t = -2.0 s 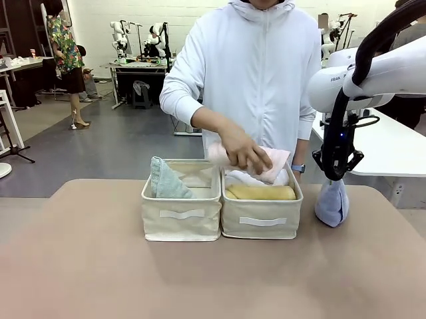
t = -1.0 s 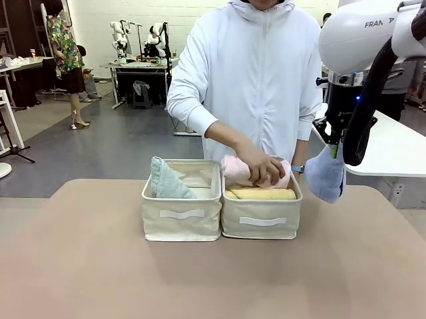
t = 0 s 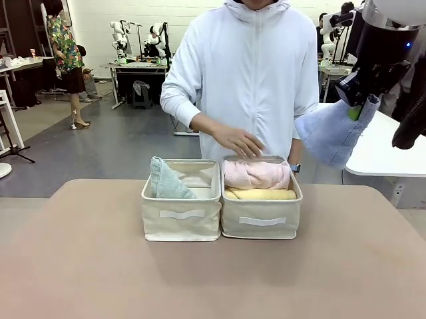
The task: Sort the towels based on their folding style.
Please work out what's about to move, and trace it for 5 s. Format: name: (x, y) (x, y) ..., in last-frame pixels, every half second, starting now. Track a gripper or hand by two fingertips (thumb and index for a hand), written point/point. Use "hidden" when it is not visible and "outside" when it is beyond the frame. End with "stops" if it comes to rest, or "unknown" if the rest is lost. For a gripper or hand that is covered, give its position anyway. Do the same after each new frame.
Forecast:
blue triangle-folded towel: (334, 134) (327, 134) (259, 137) (224, 135) (221, 135) (211, 138) (208, 145) (206, 148) (208, 151) (206, 157) (203, 162)
human hand on the left: (250, 148)/(264, 148) (204, 172)/(200, 185) outside outside outside outside outside outside outside outside outside
robot's right gripper: (360, 115)/(353, 117) (353, 115)/(347, 118) (273, 114)/(272, 118) (246, 109)/(245, 113) (251, 109)/(250, 113) (228, 111)/(227, 114) (228, 118)/(227, 121) (223, 125)/(222, 128) (225, 129)/(224, 132) (225, 131)/(224, 134) (212, 146)/(211, 148)

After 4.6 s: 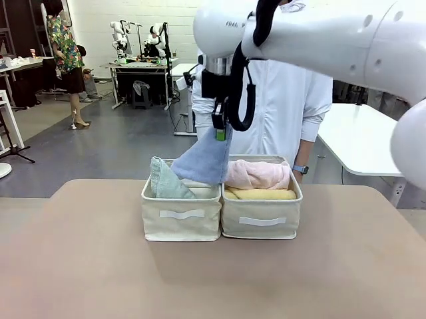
blue triangle-folded towel: (206, 158) (203, 164) (200, 168) (196, 172) (199, 178) stops
robot's right gripper: (223, 136)/(221, 139) (212, 147)/(211, 149) (204, 146)/(203, 148) (205, 152)/(204, 154) (215, 165)/(214, 167) (220, 170)/(218, 172) (221, 168)/(218, 174) (221, 165)/(218, 172) (216, 149)/(213, 157) (223, 106)/(220, 115) (280, 101)/(280, 102)

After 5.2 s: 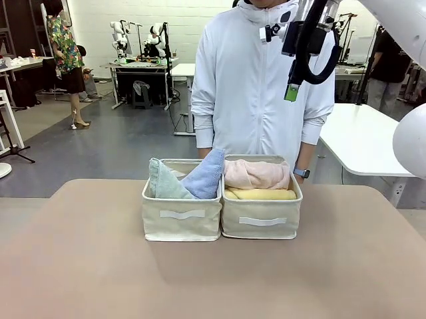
robot's right gripper: (288, 101)/(289, 102) (286, 102)/(286, 103) (315, 105)/(324, 103) (420, 83)/outside (403, 120)/outside (420, 112)/outside (407, 105)/outside (385, 99)/(421, 119) (397, 86)/outside (391, 89)/(425, 108) (392, 89)/outside

